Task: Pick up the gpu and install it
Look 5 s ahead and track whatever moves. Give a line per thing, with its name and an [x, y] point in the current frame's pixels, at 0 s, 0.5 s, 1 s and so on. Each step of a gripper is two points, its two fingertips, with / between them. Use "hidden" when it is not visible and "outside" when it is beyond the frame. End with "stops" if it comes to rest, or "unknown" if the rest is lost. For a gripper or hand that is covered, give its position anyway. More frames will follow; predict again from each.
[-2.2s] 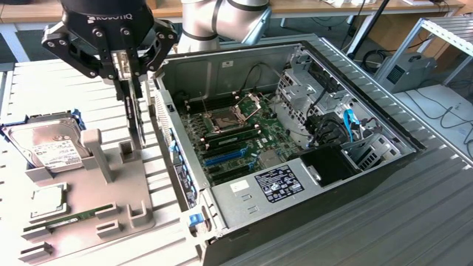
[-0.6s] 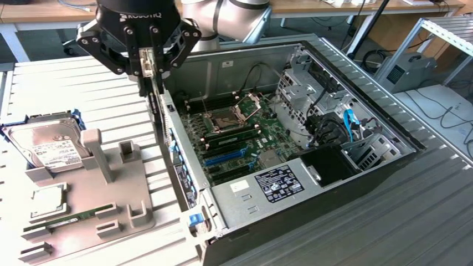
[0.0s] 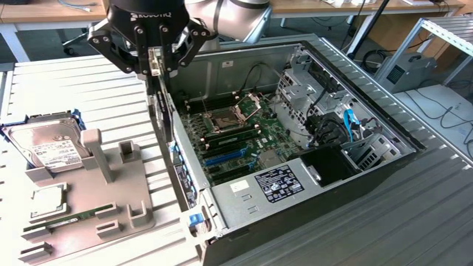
graphics card: [162, 102] [169, 101] [175, 100] [181, 99] [187, 99] [192, 98] [196, 98] [200, 98] [203, 98] [206, 98] [210, 97]
gripper: [166, 89]/[155, 91] [174, 88]/[162, 89] [180, 87]/[169, 88] [184, 86]/[173, 88] [189, 85]/[178, 87] [193, 84]/[182, 86] [197, 84]/[187, 85] [201, 83]/[190, 85] [204, 83]/[193, 85] [207, 83]/[196, 85] [210, 83]/[200, 84]

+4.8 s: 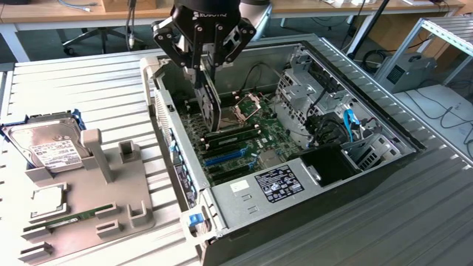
graphics card: [208, 98] [213, 97] [217, 97] [221, 97] [224, 97] [228, 97] [231, 97] [234, 97] [236, 98] [239, 98] [241, 98]
gripper: [209, 83]/[199, 84] [213, 83]/[203, 84] [217, 83]/[207, 85] [220, 84]/[211, 85] [224, 84]/[214, 86] [227, 84]/[217, 86] [229, 85]/[220, 86] [232, 85]/[223, 86] [235, 85]/[226, 87] [237, 86]/[228, 87] [239, 86]/[231, 87]

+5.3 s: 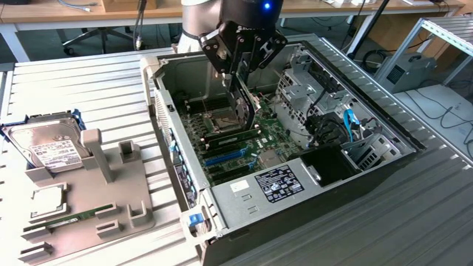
graphics card: [242, 98] [245, 99] [247, 99] [250, 100] [252, 100] [253, 101] [253, 102] stops
gripper: [241, 86]/[232, 87] [243, 86]/[234, 88] [245, 87]/[237, 88] [247, 87]/[239, 88] [250, 87]/[241, 89] [251, 87]/[243, 89] [252, 88]/[243, 90] [251, 90]/[243, 91] stops

